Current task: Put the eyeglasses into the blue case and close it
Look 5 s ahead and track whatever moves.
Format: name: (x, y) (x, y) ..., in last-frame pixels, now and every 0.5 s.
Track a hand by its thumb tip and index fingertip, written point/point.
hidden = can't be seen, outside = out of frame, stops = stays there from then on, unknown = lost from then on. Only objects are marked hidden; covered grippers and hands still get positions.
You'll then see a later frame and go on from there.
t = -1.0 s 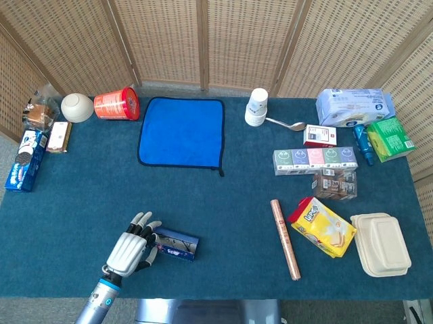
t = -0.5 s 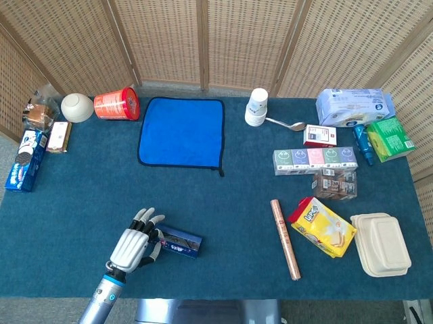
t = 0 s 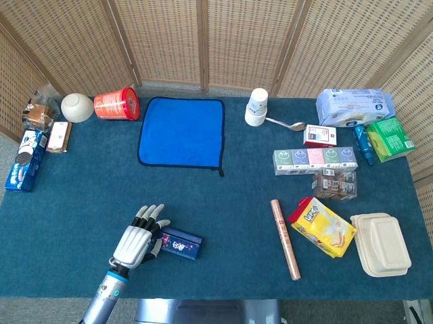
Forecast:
blue eyeglass case: (177, 242) (176, 241) (175, 240) (175, 239) (175, 239) (174, 239) (174, 238) (171, 237) (165, 226) (161, 218) (160, 217)
left robot hand: (160, 240)/(169, 222) (163, 236)/(170, 207) (162, 231)/(168, 201) (161, 227)/(167, 197) (156, 237)/(165, 205) (153, 248)/(168, 216) (160, 247)/(171, 222) (162, 245)/(170, 225) (157, 235)/(163, 214) (154, 228)/(161, 197) (134, 230)/(137, 193)

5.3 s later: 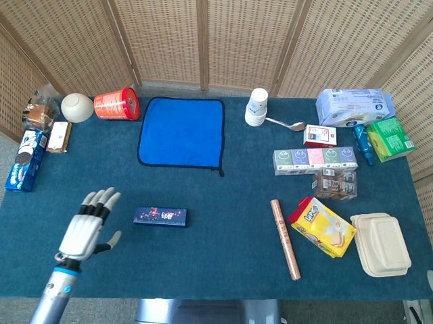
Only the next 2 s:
left robot hand: (120, 232)/(120, 194) (95, 240)/(90, 201) (84, 242)/(76, 203) (71, 251)/(61, 211) (55, 263)/(42, 223)
right robot hand: (429, 271)/(432, 228) (403, 268)/(418, 224) (387, 272)/(399, 227) (376, 269)/(383, 223) (365, 262)/(370, 218)

